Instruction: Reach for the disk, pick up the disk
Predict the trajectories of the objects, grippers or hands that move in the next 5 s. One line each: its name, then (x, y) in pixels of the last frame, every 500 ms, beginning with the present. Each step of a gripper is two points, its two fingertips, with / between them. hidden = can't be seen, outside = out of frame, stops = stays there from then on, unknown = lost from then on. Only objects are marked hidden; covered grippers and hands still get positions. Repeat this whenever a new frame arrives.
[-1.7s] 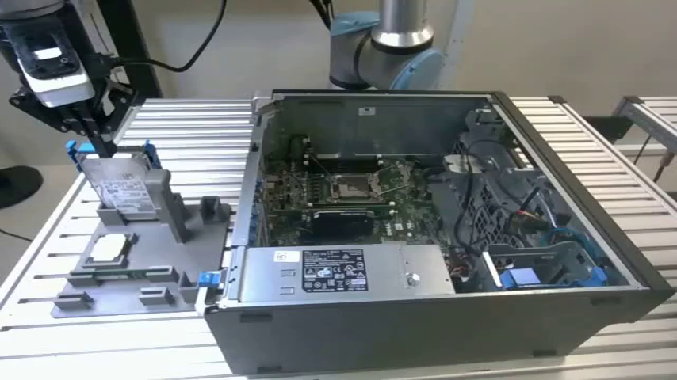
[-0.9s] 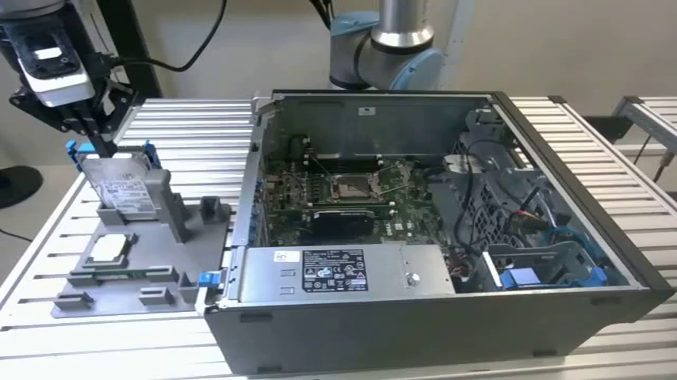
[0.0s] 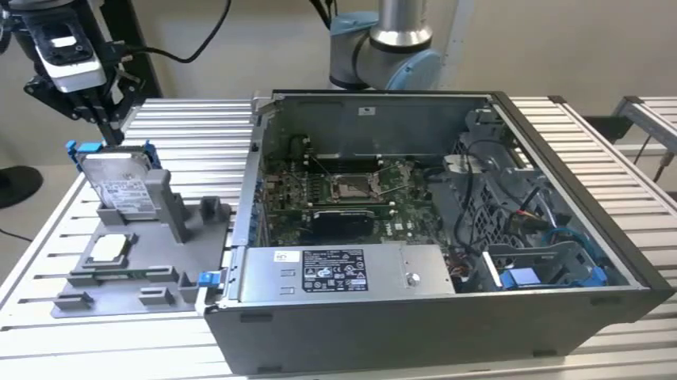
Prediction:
black two-finger gripper: (112, 145)/(120, 142) (104, 143)/(112, 141) (96, 142)/(104, 140) (87, 141)/(96, 139) (82, 141)/(90, 138) (81, 141)/(89, 139) stops

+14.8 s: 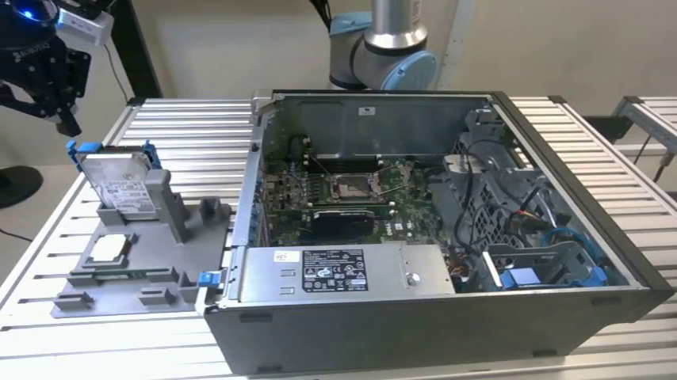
black two-finger gripper: (68, 135)/(75, 133) (69, 136)/(75, 134) (70, 138)/(76, 135) (70, 138)/(77, 135) (71, 138)/(77, 135) (69, 140)/(79, 133) (65, 143)/(82, 130) (60, 146)/(86, 125) (60, 149)/(90, 124) (65, 152)/(93, 128) (69, 155)/(96, 131)

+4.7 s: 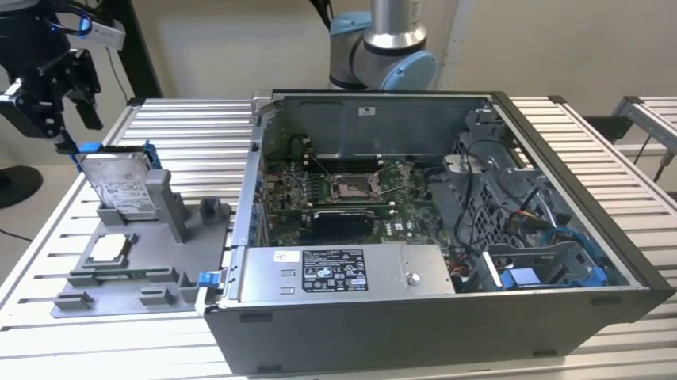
black two-finger gripper: (67, 153)/(94, 129) (71, 157)/(97, 133) (75, 161)/(99, 137) (79, 165)/(102, 141) (82, 170)/(105, 146) (86, 175)/(108, 150) (88, 180)/(110, 154) (92, 185)/(113, 159) (95, 189)/(115, 164) (97, 193)/(117, 167) (100, 195)/(118, 171)

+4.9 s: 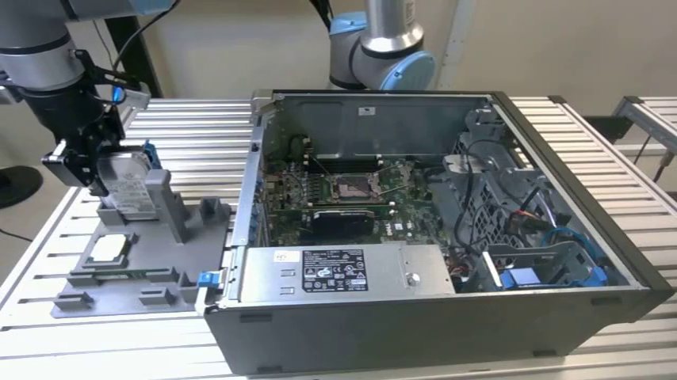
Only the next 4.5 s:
hard disk in blue caddy: (121, 182) (121, 182) (121, 182) (120, 181) (120, 179) (119, 178) (119, 176) (118, 173) (116, 170) (115, 168)
black two-finger gripper: (99, 195)/(118, 170) (101, 194)/(117, 173) (103, 192)/(115, 176) (104, 191)/(114, 178) (103, 188)/(113, 176) (102, 186)/(112, 173) (100, 184)/(110, 171) (98, 179)/(108, 167) (96, 176)/(106, 163) (94, 173)/(104, 160)

